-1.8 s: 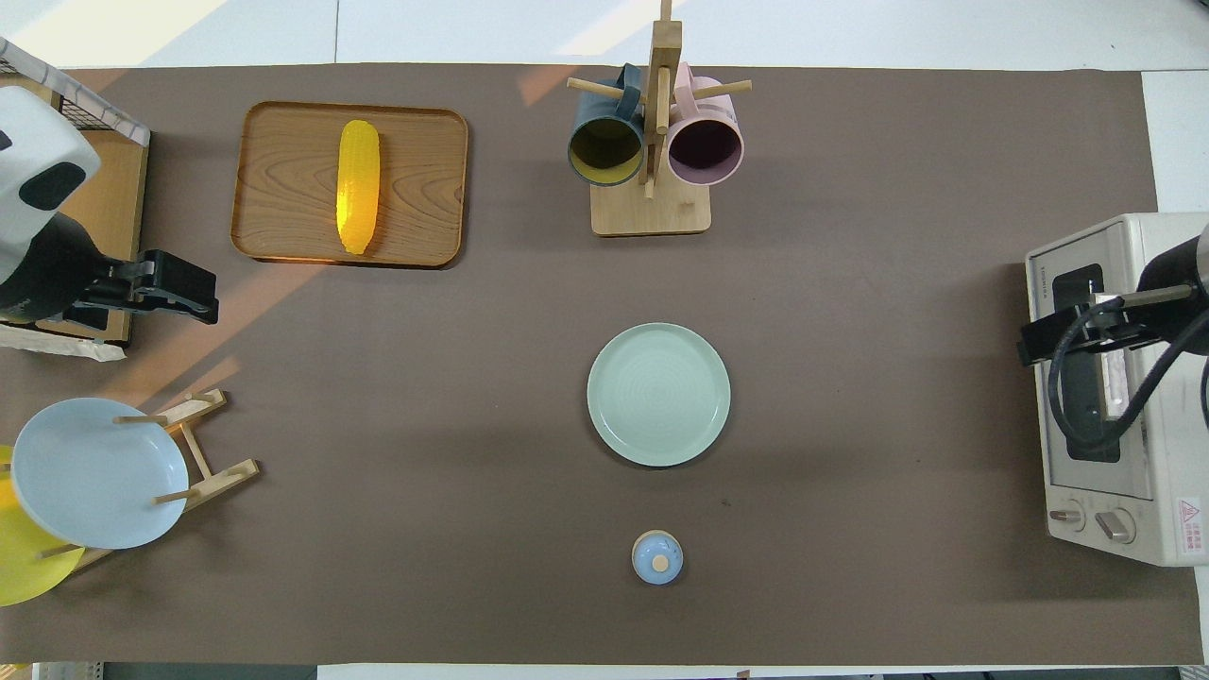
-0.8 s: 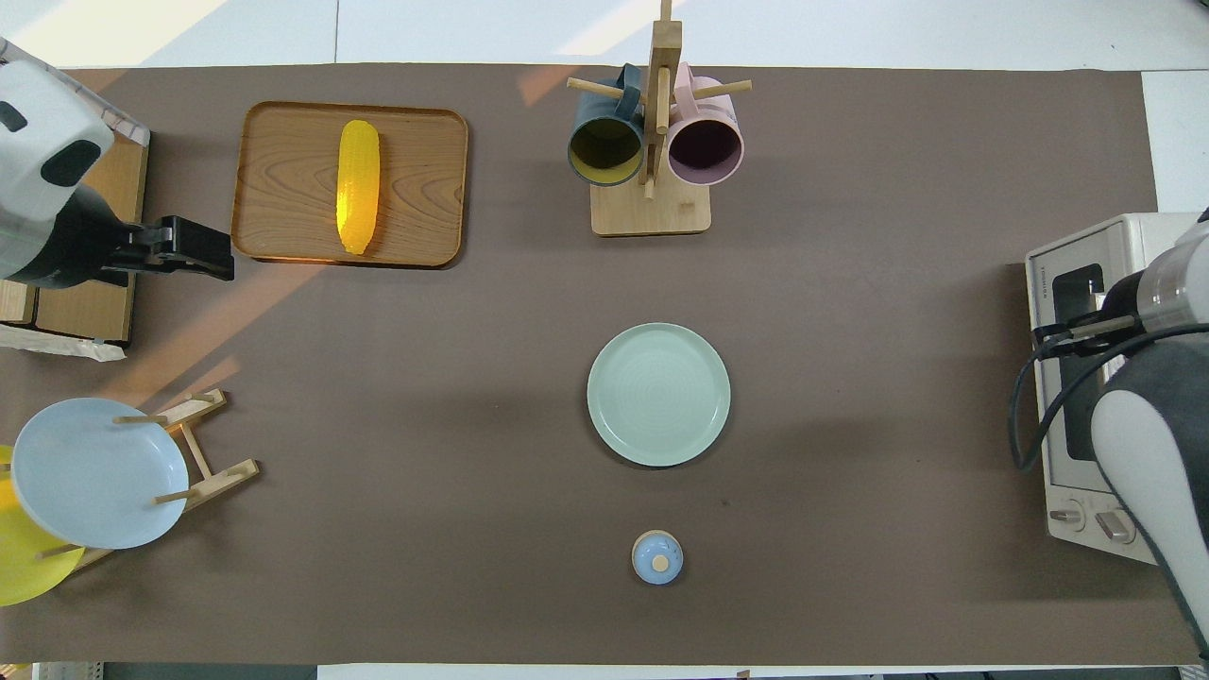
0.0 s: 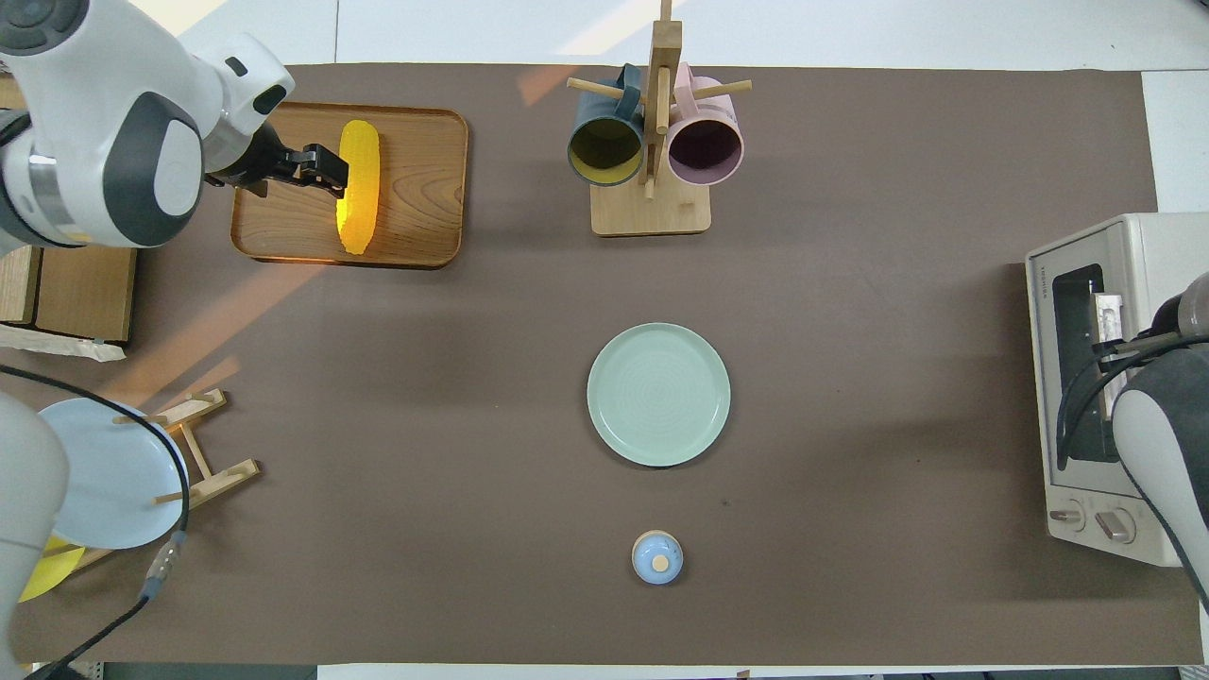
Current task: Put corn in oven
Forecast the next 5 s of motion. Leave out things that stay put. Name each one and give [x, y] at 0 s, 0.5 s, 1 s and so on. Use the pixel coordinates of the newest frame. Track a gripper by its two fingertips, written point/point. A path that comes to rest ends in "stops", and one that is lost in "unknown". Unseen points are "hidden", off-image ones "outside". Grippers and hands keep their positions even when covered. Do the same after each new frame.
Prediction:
yellow corn cob: [357, 187] [357, 187] [357, 187] [365, 181] [459, 247] [563, 321] [628, 366] [663, 391] [659, 393] [659, 393] hidden
oven door with glass window: [1090, 359] [1086, 359] [1015, 365] [985, 370] [980, 370] [979, 370] [979, 370] [979, 370] [979, 370] hidden [979, 370]
robot's left gripper: [338, 183]/[267, 182] [372, 166]/[308, 165] [379, 177]/[318, 173] [382, 173]/[345, 171] [421, 181]/[377, 186] [603, 310]/[559, 314] [686, 371]/[645, 372] [681, 371]/[641, 373] [679, 353]/[611, 358] [480, 254]/[401, 261] [285, 231]/[194, 238]
robot's right gripper: [1131, 356]/[1130, 357] [1114, 355]/[1113, 355] [960, 361]/[959, 361] [919, 365]/[918, 365] [910, 374]/[909, 374] [905, 374]/[904, 374] [1038, 362]/[1037, 362] [1079, 368]/[1053, 368] [1083, 348]/[990, 353] [907, 345]/[818, 350] [671, 384]/[595, 381]

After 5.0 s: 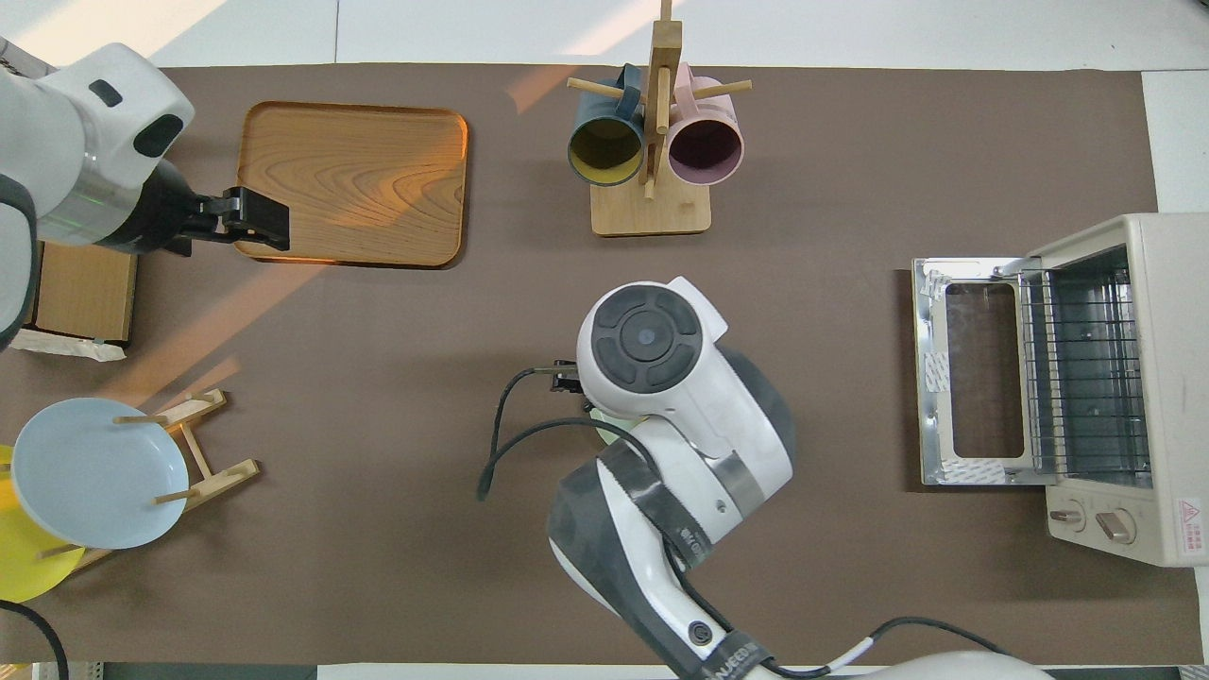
yellow corn cob: hidden [659, 393] [659, 393] [746, 379] hidden hidden hidden hidden hidden hidden hidden
pale green plate: [657, 393] [657, 393] [657, 393] [731, 376] hidden [1103, 359] hidden hidden hidden [1101, 348] [1101, 348]
robot's left gripper: [276, 235]/[184, 242] [246, 316]/[146, 322] stops
robot's right gripper: [660, 389]/[585, 385] [611, 407]/[568, 404] [601, 417]/[585, 416] [647, 393]/[645, 393] [837, 339]/[835, 340] [1006, 339]/[1004, 339] [1023, 350]/[1021, 351] [1029, 347]/[1002, 352] [927, 330]/[926, 330] [899, 353]/[898, 353] [907, 356]/[906, 356]

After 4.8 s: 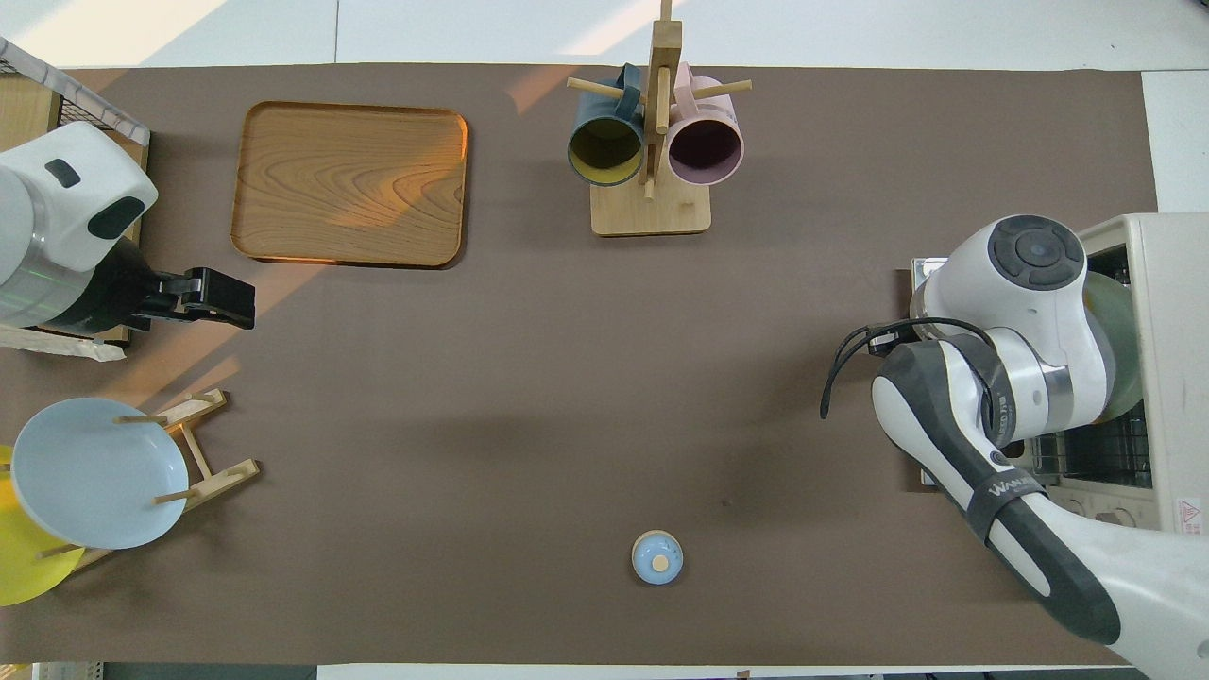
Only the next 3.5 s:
oven door with glass window: [979, 370] [1005, 366] [1047, 362] [1090, 359] stops
robot's right gripper: [906, 355]/[906, 356] [935, 351]/[934, 351] [1098, 353]/[1097, 353] [1144, 336]/[1112, 345] [1162, 312]/[1061, 331] [1148, 310]/[1045, 328] [1134, 306]/[1032, 327] [1136, 306]/[1033, 326]

